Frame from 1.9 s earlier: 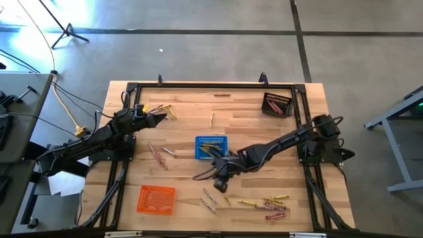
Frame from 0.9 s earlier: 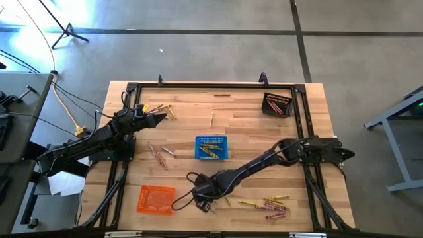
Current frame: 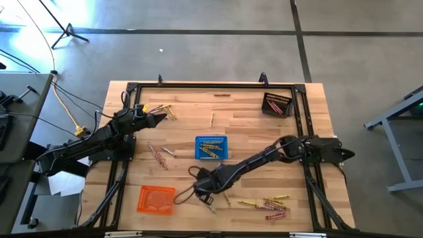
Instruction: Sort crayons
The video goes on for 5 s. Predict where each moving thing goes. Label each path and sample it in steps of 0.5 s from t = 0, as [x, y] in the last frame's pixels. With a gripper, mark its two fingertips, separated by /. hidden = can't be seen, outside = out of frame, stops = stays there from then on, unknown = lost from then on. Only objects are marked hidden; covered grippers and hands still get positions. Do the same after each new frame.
silver crayon: hidden hidden hidden hidden [215, 129] [215, 130] [215, 131] [215, 132] [213, 121] [216, 109] [216, 107]
robot's left gripper: [166, 115]/[167, 115] [166, 115]/[167, 115] [166, 115]/[167, 115] [166, 115]/[167, 115] [166, 115]/[167, 115] [163, 109]/[164, 109] [167, 111]/[166, 111] [174, 118]/[174, 119] [198, 117]/[198, 120] [209, 112]/[210, 115] [218, 107]/[220, 112]
robot's right gripper: [210, 184]/[210, 184] [221, 152]/[221, 151] [247, 118]/[247, 118] [224, 124]/[224, 124] [215, 129]/[215, 129] [215, 130]/[216, 129] [215, 131]/[216, 131] [214, 132]/[214, 132] [211, 122]/[211, 121] [216, 104]/[216, 104] [214, 106]/[214, 105]

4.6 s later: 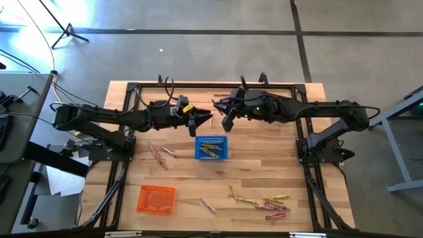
silver crayon: [217, 107] [216, 107] [214, 106] [213, 106] [213, 107] hidden hidden hidden [156, 198] stops
robot's left gripper: [211, 112]/[213, 115] [220, 107]/[222, 112] [222, 109]/[222, 111] [222, 109]/[222, 111] [222, 110]/[222, 110] [212, 113]/[212, 113] [164, 183]/[164, 183] [145, 206]/[145, 208] [145, 202]/[144, 207] [185, 196]/[184, 201] [214, 207]/[212, 212]
robot's right gripper: [215, 105]/[215, 105] [214, 105]/[214, 105] [213, 103]/[213, 103] [212, 105]/[212, 104] [211, 107]/[212, 107] [222, 105]/[224, 100] [232, 121]/[235, 117] [228, 159]/[231, 155] [217, 186]/[220, 183] [252, 177]/[254, 173] [275, 181]/[277, 176]

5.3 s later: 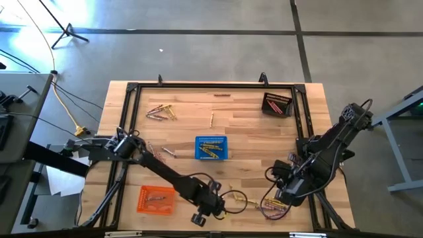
robot's left gripper: [214, 206]/[212, 211] [207, 203]/[205, 207] [203, 200]/[201, 204] [204, 202]/[204, 202] [199, 193]/[199, 193] [177, 196]/[177, 196] [155, 204]/[155, 204] [154, 200]/[155, 203] [154, 199]/[155, 204] [170, 175]/[173, 178] [168, 155]/[169, 158]
robot's right gripper: [276, 183]/[278, 177] [275, 181]/[277, 176] [275, 181]/[277, 176] [275, 181]/[277, 176] [275, 181]/[277, 176] [273, 179]/[275, 174] [269, 176]/[271, 171] [266, 175]/[269, 170] [265, 176]/[268, 171] [265, 175]/[267, 170] [258, 160]/[259, 154]

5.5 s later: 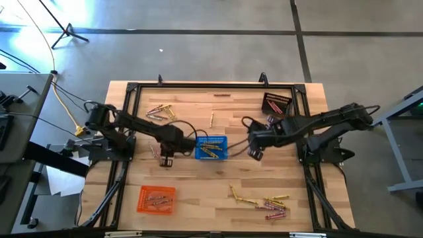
silver crayon: hidden hidden [169, 152] hidden hidden hidden hidden [165, 204] stops
robot's left gripper: [168, 149]/[168, 152] [168, 151]/[167, 154] [168, 149]/[167, 152] [168, 150]/[168, 150] [178, 164]/[178, 164] [157, 199]/[157, 199] [157, 198]/[159, 200] [158, 196]/[161, 200] [170, 168]/[173, 171] [161, 151]/[164, 154] [162, 160]/[165, 162]
robot's right gripper: [253, 140]/[256, 136] [252, 134]/[255, 130] [252, 135]/[255, 130] [251, 135]/[254, 131] [252, 140]/[255, 135] [252, 143]/[254, 138] [252, 143]/[254, 138] [252, 144]/[254, 139] [253, 144]/[255, 139] [251, 136]/[254, 132] [249, 128]/[252, 124]

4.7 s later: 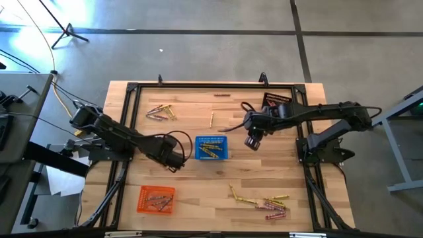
pink crayon: hidden hidden hidden hidden hidden hidden [199, 96] [206, 88] [208, 85] [210, 87] hidden
robot's left gripper: [163, 155]/[166, 158] [164, 165]/[167, 167] [165, 168]/[168, 168] [165, 168]/[168, 168] [166, 168]/[166, 168] [183, 158]/[183, 158] [196, 111]/[196, 111] [207, 98]/[207, 98] [210, 96]/[210, 96] [211, 98]/[211, 98] [208, 94]/[209, 94]
robot's right gripper: [249, 133]/[252, 129] [249, 127]/[252, 123] [249, 128]/[252, 124] [249, 130]/[252, 125] [251, 131]/[253, 127] [251, 122]/[254, 118] [224, 98]/[226, 94] [213, 89]/[217, 84] [209, 88]/[214, 84] [207, 87]/[210, 85] [216, 78]/[216, 78]

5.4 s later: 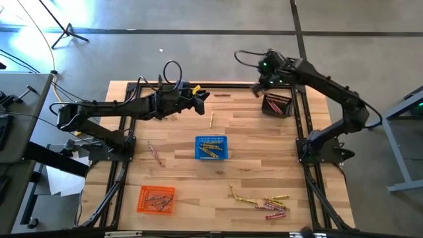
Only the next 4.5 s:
robot's left gripper: [206, 91]/[209, 93] [206, 90]/[209, 92] [212, 97]/[215, 99] [223, 100]/[225, 103] [227, 93]/[229, 97] [221, 92]/[223, 95] [215, 94]/[216, 97] stops
robot's right gripper: [262, 84]/[262, 84] [275, 101]/[276, 100] [271, 99]/[275, 96] [267, 98]/[270, 95] [266, 97]/[269, 94] stops

